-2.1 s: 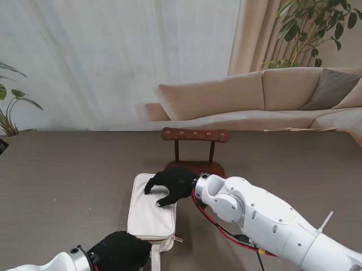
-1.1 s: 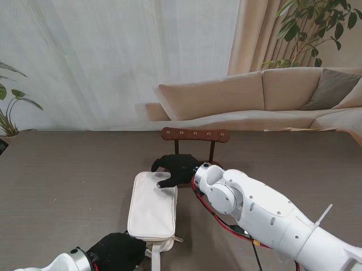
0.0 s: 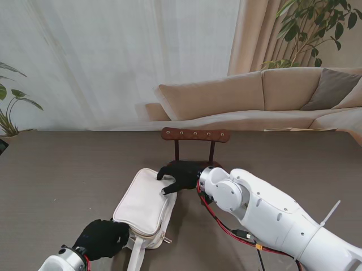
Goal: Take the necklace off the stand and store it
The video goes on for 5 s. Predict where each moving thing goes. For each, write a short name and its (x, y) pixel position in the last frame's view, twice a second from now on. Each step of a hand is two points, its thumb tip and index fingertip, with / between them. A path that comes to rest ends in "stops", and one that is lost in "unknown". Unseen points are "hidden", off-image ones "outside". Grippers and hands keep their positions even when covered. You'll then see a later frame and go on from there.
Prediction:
white zippered pouch: (145, 208) (143, 204) (141, 198) (142, 197) (142, 195) (141, 195) (141, 195) (140, 195) (140, 197) stops
left hand: (124, 241)/(127, 230) (115, 228)/(118, 217) (111, 209)/(114, 199) (110, 205)/(113, 195) (110, 200)/(113, 190) (106, 204)/(109, 194) (103, 200)/(106, 190) (88, 204)/(92, 194) (90, 215)/(94, 203) (95, 221)/(99, 210) (98, 225)/(102, 214)
right hand: (162, 193)/(158, 179) (167, 199)/(162, 183) (167, 205)/(162, 189) (166, 204)/(161, 187) (164, 202)/(159, 186) (146, 196)/(140, 181) (144, 199)/(138, 186) (144, 196)/(137, 185) (144, 197)/(137, 187) (143, 199)/(137, 188) (138, 205)/(131, 191)

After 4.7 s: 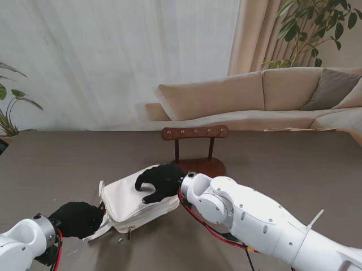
white zippered pouch: (139, 198) (139, 198) (138, 199) (139, 200) (140, 201) (140, 203) (140, 204) (140, 204) (141, 205) (144, 206) (148, 207)
left hand: (98, 224)/(102, 213) (99, 226)/(103, 215) (101, 228)/(105, 217) (112, 233)/(117, 222) (122, 237)/(127, 226) (118, 237)/(124, 227) (92, 226)/(96, 215) (82, 221)/(86, 210) (80, 215)/(84, 205) (79, 209)/(83, 199) (85, 203)/(88, 193)
right hand: (143, 201)/(137, 189) (134, 206)/(126, 192) (131, 202)/(123, 191) (129, 202)/(119, 194) (128, 202)/(119, 197) (129, 204)/(119, 198) (130, 205)/(119, 199) (128, 204)/(118, 184) (130, 204)/(123, 182) (133, 205)/(129, 183) (137, 205)/(136, 185)

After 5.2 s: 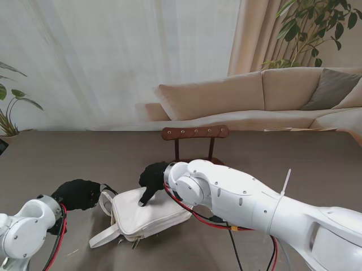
white zippered pouch: (152, 208) (160, 205) stops
left hand: (96, 200)/(100, 190) (110, 195)/(113, 183) (113, 199)/(116, 189) (111, 201)/(115, 190) (110, 203)/(114, 192) (107, 205)/(111, 194) (104, 206)/(108, 195) (99, 208)/(103, 197) (92, 211)/(96, 200) (89, 220)/(94, 208) (101, 227)/(106, 215)
right hand: (140, 204)/(141, 185) (150, 200)/(154, 181) (162, 192)/(162, 173) (150, 206)/(143, 184) (146, 225)/(131, 193) (150, 222)/(135, 192) (153, 220)/(139, 193) (155, 218)/(142, 194) stops

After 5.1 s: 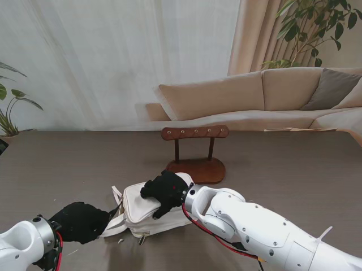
left hand: (103, 229)/(109, 216) (116, 238)/(123, 226) (131, 244)/(139, 232) (139, 247)/(147, 235) (130, 250)/(139, 236) (126, 248)/(133, 227) (123, 246)/(127, 222) (120, 242)/(118, 231) (116, 238)/(117, 231) (120, 234)/(122, 226) (115, 230)/(118, 220)

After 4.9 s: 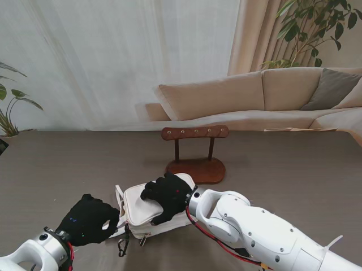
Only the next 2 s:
left hand: (113, 230)/(116, 223) (124, 226)/(130, 206) (130, 211)/(133, 187) (139, 201)/(139, 173) (143, 199)/(141, 171)
right hand: (152, 223)/(142, 198) (152, 221)/(144, 195) (154, 208)/(148, 181) (174, 193)/(173, 171) (202, 190)/(202, 169)

